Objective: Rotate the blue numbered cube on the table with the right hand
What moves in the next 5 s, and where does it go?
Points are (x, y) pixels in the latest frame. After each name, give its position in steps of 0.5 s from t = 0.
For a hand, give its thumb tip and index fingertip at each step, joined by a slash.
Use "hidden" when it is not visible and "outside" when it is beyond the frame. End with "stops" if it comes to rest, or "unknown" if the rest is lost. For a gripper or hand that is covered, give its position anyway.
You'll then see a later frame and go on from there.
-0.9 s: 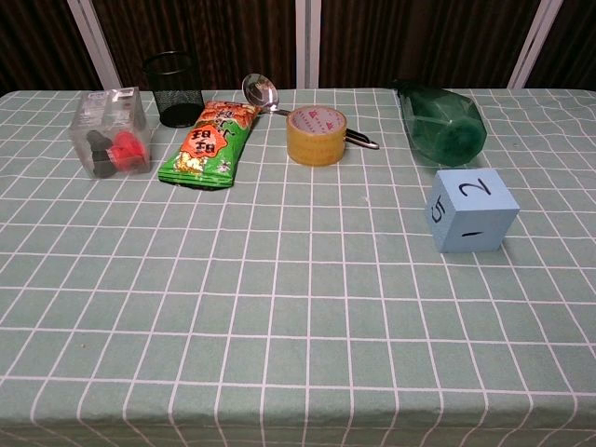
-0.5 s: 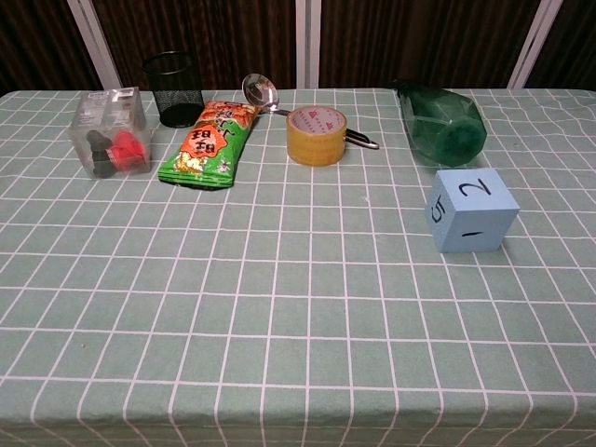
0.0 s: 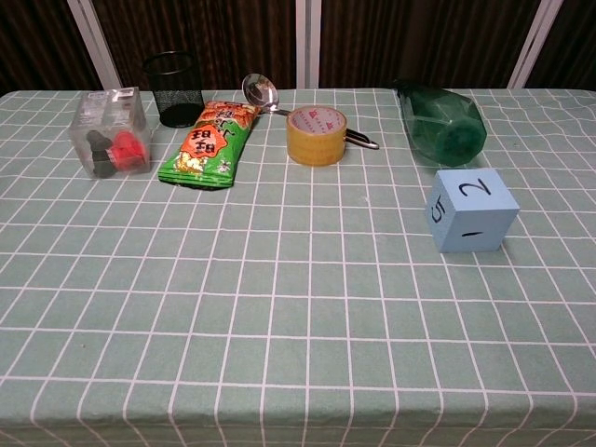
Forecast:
blue numbered cube: (471, 210) (471, 210) (471, 210) (469, 210) (458, 207) (433, 201) (411, 196) (407, 195) (408, 196) (411, 197) (426, 202)
five-fingered robot hand: outside outside outside (591, 232)/(508, 182) (565, 220)/(477, 171) (517, 204)/(425, 160) (484, 191)/(391, 161) (463, 184)/(374, 157) (443, 180)/(364, 157) (442, 186)/(366, 175) (461, 197)/(381, 191)

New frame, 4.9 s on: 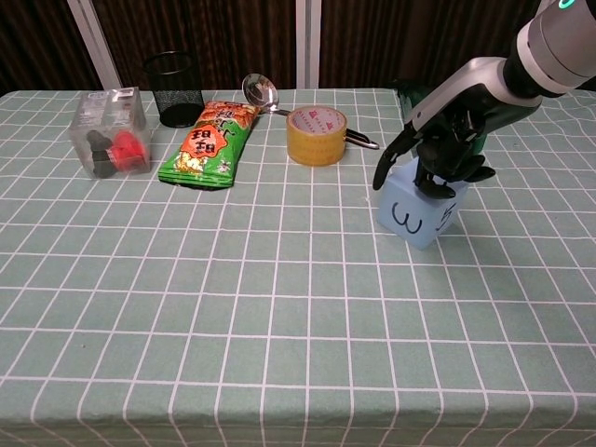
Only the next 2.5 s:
blue numbered cube: (422, 201) (443, 205) (460, 209) stops
five-fingered robot hand: (453, 195)/(376, 188) (489, 208)/(403, 203) (519, 217)/(423, 210) (534, 191)/(423, 163) outside outside

